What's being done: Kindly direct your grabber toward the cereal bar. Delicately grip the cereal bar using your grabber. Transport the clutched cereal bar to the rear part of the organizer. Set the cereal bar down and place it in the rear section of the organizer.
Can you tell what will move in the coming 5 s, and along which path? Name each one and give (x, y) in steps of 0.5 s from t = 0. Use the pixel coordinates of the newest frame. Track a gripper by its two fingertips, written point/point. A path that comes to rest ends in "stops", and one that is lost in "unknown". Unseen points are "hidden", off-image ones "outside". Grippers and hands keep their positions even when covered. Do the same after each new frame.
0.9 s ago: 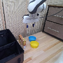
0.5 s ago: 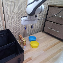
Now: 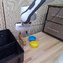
yellow cereal bar box: (22, 42) (22, 42) (22, 42) (21, 42) (21, 37) (22, 32) (23, 27) (22, 21) (22, 20) (19, 22) (15, 21)
gripper: (27, 33)/(21, 34) (25, 39)/(19, 40) (24, 41)/(18, 42) (22, 41)/(19, 42) (22, 38)/(20, 38) (22, 31)/(21, 31) (23, 26)/(22, 26) (24, 19)/(22, 19) (23, 18)/(21, 18) (20, 21)/(18, 20) (16, 19)/(14, 18)

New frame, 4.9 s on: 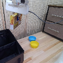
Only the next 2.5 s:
yellow cereal bar box: (16, 21) (12, 21) (6, 24) (4, 28) (3, 33) (3, 43)
gripper: (17, 19)/(15, 19) (13, 19)/(11, 19) (7, 23)/(5, 22) (1, 26)/outside (0, 32)/outside (2, 34)/(0, 33)

